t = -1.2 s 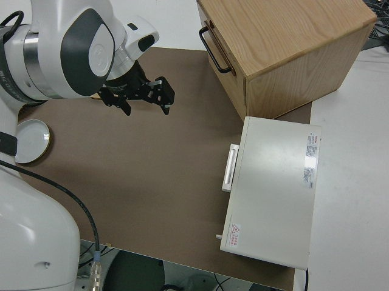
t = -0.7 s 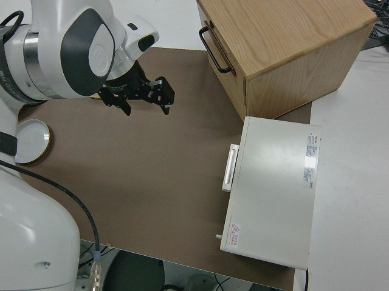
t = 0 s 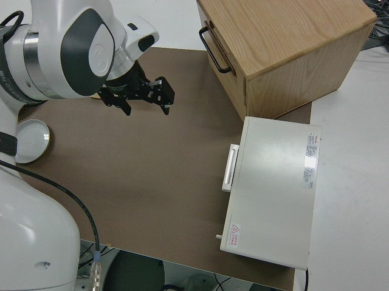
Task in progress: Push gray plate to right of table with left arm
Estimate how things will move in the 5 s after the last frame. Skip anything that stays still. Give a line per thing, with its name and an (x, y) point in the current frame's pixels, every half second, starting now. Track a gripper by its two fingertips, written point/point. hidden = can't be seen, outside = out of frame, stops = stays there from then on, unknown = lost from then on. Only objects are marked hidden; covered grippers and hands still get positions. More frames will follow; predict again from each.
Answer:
gray plate: (29, 141) (29, 141) (29, 141) (29, 141) (35, 142) (45, 144) (59, 146) (79, 147) (98, 147) (112, 150) (126, 153)
left gripper: outside outside (9, 139)/(9, 138) (15, 143)/(15, 142) (21, 146)/(22, 144) (29, 148)/(30, 145) (40, 150)/(41, 147) (59, 152)/(60, 149) (78, 153)/(78, 150) (92, 157)/(93, 154) (107, 162)/(107, 159)

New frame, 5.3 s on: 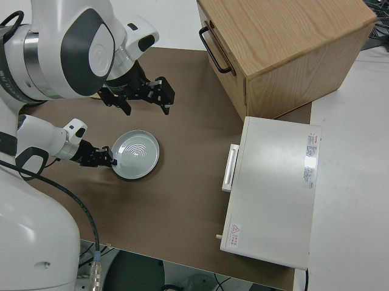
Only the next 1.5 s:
left gripper: (116, 164)/(117, 161) (68, 142)/(81, 139) (39, 129)/(60, 125) outside

